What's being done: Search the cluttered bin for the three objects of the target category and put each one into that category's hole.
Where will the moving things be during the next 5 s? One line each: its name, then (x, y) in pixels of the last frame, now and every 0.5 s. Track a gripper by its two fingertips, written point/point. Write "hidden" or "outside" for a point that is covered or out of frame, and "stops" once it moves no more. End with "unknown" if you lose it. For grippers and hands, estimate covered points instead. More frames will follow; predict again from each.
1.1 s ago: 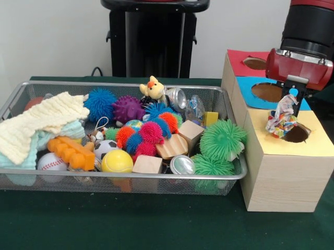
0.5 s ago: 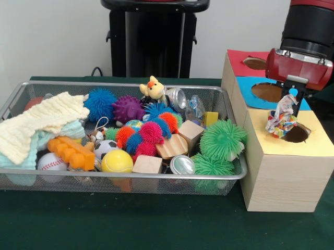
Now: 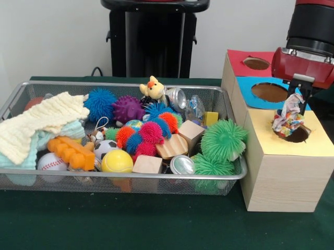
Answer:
crumpled colorful paper wrapper: (289, 117) (294, 115) (295, 115) (292, 115) (291, 118) (293, 127) stops
gripper: (287, 119)/(287, 119) (294, 117)/(294, 117) (293, 117)/(293, 117) (291, 117)/(291, 117) (290, 117)/(290, 117) (302, 119)/(280, 114) (304, 119)/(282, 114) (309, 110)/(287, 106) (312, 94)/(290, 89) (311, 82)/(287, 78) (308, 79)/(287, 75)

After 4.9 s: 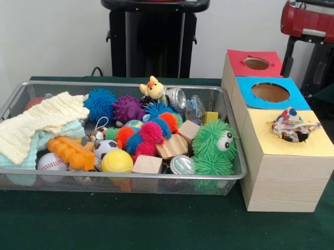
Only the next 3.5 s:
gripper: (308, 79)/(287, 75) (300, 75)/(300, 75) (301, 76)/(301, 76) (284, 95)/(284, 95) (274, 111)/(274, 111) (267, 122)/(267, 122) (274, 124)/(274, 124) (277, 123)/(277, 123)

